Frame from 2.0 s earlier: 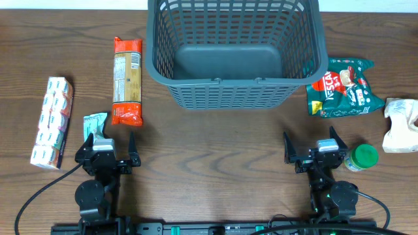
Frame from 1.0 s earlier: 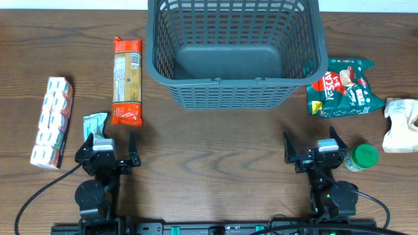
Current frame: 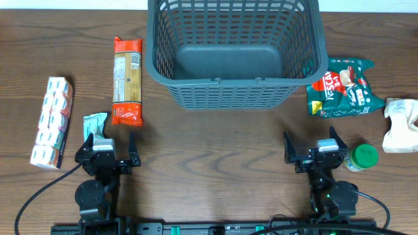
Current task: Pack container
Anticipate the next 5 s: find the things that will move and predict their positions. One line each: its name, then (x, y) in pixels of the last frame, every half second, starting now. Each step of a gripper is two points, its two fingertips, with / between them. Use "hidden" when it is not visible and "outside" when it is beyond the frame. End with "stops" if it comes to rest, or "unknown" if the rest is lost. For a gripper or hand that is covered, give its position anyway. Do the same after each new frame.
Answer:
robot's right gripper: (289, 133)/(325, 128) (289, 133)/(325, 128) (289, 133)/(325, 128) (289, 133)/(325, 128) (301, 127)/(339, 128) (383, 81)/outside outside (406, 29)/outside (363, 68)/(396, 73) (332, 73)/(361, 70) (335, 74)/(365, 73)

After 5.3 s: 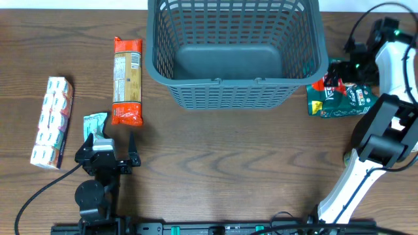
green Nescafe coffee bag: (344, 87) (356, 74) (368, 60) (375, 37) (358, 19) (316, 32) (274, 45) (253, 59) (252, 63) stops
robot's right gripper: (328, 85)/(357, 85) (340, 89)/(341, 89) (348, 87)/(349, 87) outside outside (271, 29)/(272, 28) (264, 48)/(266, 47) (249, 48)/(283, 44) (272, 15)/(314, 15) outside outside

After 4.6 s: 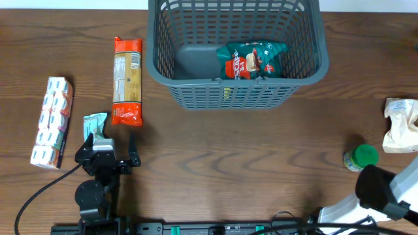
white plastic pouch: (404, 125) (404, 125) (404, 125) (404, 125) (404, 121) (392, 111) (380, 103) (365, 94) (361, 93) (356, 97) (352, 94)
robot's right gripper: outside outside (408, 118)/outside (398, 121)/outside (387, 123)/outside (376, 118)/(408, 125) (361, 112)/(389, 118) (356, 112)/(357, 112) (352, 114)/(354, 114) (341, 116)/(357, 118) (346, 97)/(378, 94)

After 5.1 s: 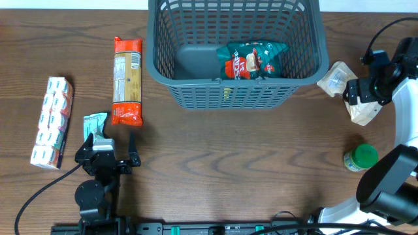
white plastic pouch: (351, 93) (351, 93) (349, 92) (346, 91) (345, 90) (362, 74) (392, 29) (296, 25) (265, 40) (258, 54) (243, 59)
robot's right gripper: (349, 94)/(384, 89) (362, 83)/(394, 64) (344, 101)/(369, 83) (329, 102)/(354, 90) (340, 94)/(342, 94) (360, 68)/(362, 68) (364, 4)/(368, 3) (281, 21)/(283, 20) (255, 48)/(281, 38) (257, 42)/(290, 32) (395, 29)/outside

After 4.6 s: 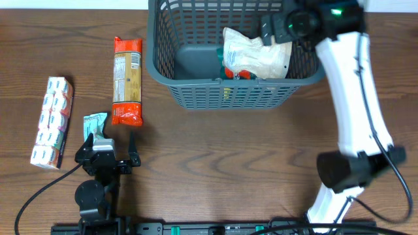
white plastic pouch: (256, 57) (239, 59) (222, 62) (209, 64) stops
green-lidded jar: hidden hidden hidden (361, 157) (361, 157) (361, 157) (361, 157) (361, 158) (361, 159) (370, 146) (392, 81)
robot's right gripper: (267, 29)/(304, 22) (411, 42)/outside (403, 85)/(413, 124) (366, 123)/(374, 154) (358, 137)/(366, 166) (375, 143)/(377, 173) (364, 146)/(367, 176) (357, 154)/(360, 182) (358, 157)/(360, 175) (363, 145)/(367, 164) (396, 66)/(409, 85)

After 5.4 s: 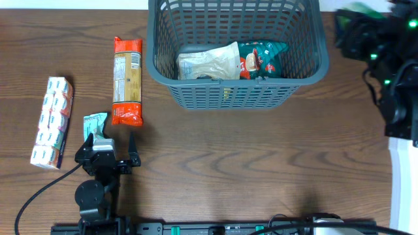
green-lidded jar: (360, 20) (292, 25) (273, 52) (275, 64) stops
robot's left gripper: (94, 133)/(130, 133) (94, 133)/(130, 133) (94, 133)/(130, 133) (94, 133)/(130, 133) (94, 133)/(130, 133) (94, 133)/(130, 133) (93, 133)/(130, 133) (97, 133)/(133, 132) (78, 90)/(116, 83) (77, 52)/(115, 48) (95, 65)/(127, 63)
robot's right gripper: (340, 14)/(365, 20) (270, 25)/(293, 21) (255, 55)/(273, 52) (249, 49)/(280, 43) outside outside stops

